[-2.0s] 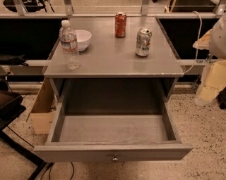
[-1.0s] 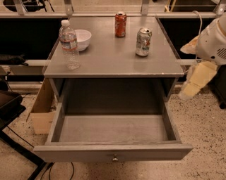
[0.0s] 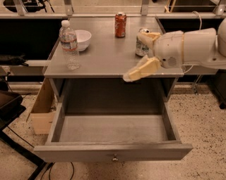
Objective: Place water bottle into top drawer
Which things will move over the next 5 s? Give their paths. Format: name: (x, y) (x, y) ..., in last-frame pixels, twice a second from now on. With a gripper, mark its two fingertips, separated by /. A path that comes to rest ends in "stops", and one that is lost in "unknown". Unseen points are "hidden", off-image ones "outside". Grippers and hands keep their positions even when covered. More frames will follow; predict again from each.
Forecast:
clear plastic water bottle: (70, 45) (70, 45) (70, 45) (70, 45) (70, 45) (70, 45) (70, 45) (69, 46) (69, 46) (73, 45) (86, 41)
robot gripper: (125, 78)/(138, 35) (116, 74)/(133, 30) (102, 67)/(119, 27) (84, 58)/(105, 28) (71, 58)/(93, 34) (63, 58)/(84, 38) (58, 53)/(76, 36) (61, 50)/(70, 40) (61, 50)/(70, 40) (65, 49)/(74, 39) (77, 48)/(87, 36)

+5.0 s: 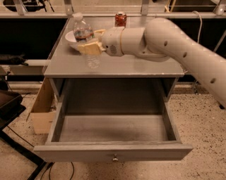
clear plastic water bottle: (86, 41) (100, 62) (108, 84) (112, 99) (117, 110) (119, 120) (120, 125) (120, 125) (120, 124) (121, 126) (121, 128)
robot gripper: (77, 48)/(87, 36) (92, 69)/(99, 56) (101, 91)/(106, 78) (108, 106)/(111, 94) (115, 117)/(117, 105) (118, 128)/(119, 116) (118, 133)/(119, 121) (118, 133)/(119, 120) (118, 134)/(119, 118) (117, 137)/(119, 115) (116, 140)/(118, 111)

